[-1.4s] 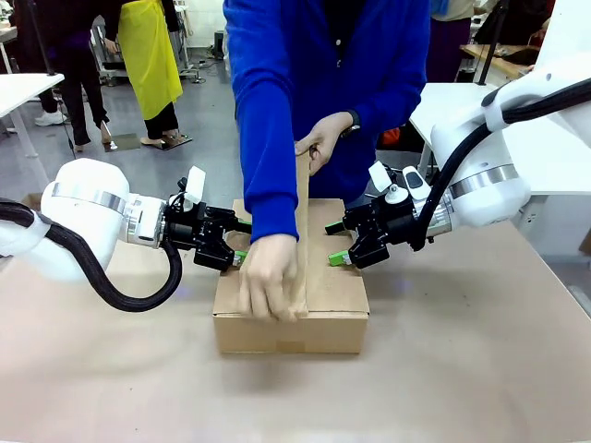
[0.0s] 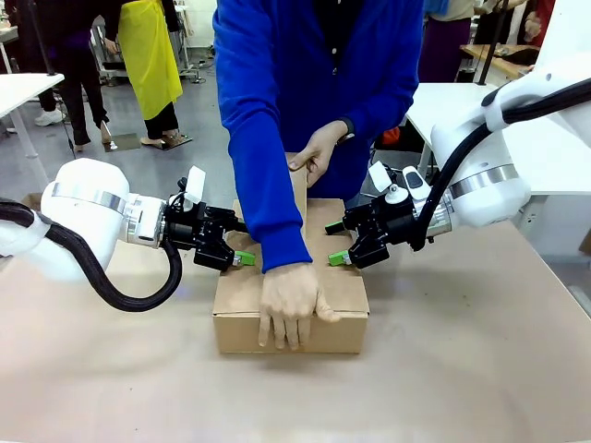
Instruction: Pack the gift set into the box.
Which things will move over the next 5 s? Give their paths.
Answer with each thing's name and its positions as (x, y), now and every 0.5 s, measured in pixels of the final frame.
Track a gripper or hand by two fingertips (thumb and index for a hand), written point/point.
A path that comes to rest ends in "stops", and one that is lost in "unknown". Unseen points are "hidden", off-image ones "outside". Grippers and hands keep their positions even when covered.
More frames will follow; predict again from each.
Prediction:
brown packing tape strip: (292, 246) (291, 246) (291, 248) (291, 250) (291, 257) stops
hand on the left: (339, 317)/(305, 344) (334, 258)/(307, 315) (329, 213)/(303, 266) (325, 202)/(301, 253) (321, 204)/(301, 252) (309, 183)/(304, 220) outside outside outside outside outside
hand on the right: (290, 167)/(301, 177) (286, 171)/(298, 180) (286, 164)/(297, 175) (294, 174)/(299, 181) (295, 191)/(301, 199) (295, 192)/(299, 203) (308, 197)/(313, 211) (324, 203)/(331, 219) (339, 209)/(348, 227) (350, 213)/(356, 229) (346, 211)/(353, 231)
robot's left gripper: (254, 263)/(256, 231) (254, 263)/(256, 231) (254, 263)/(256, 231) (254, 263)/(256, 232) (254, 263)/(256, 232) (254, 263)/(256, 232) (254, 263)/(256, 232) (254, 263)/(256, 231) (254, 263)/(256, 231) (254, 263)/(256, 231) (226, 245)/(230, 213)
robot's right gripper: (327, 233)/(330, 260) (327, 233)/(330, 260) (327, 233)/(330, 260) (327, 234)/(330, 260) (327, 234)/(330, 261) (327, 234)/(330, 261) (327, 233)/(330, 260) (327, 233)/(330, 260) (327, 233)/(330, 260) (327, 233)/(330, 260) (351, 210)/(357, 235)

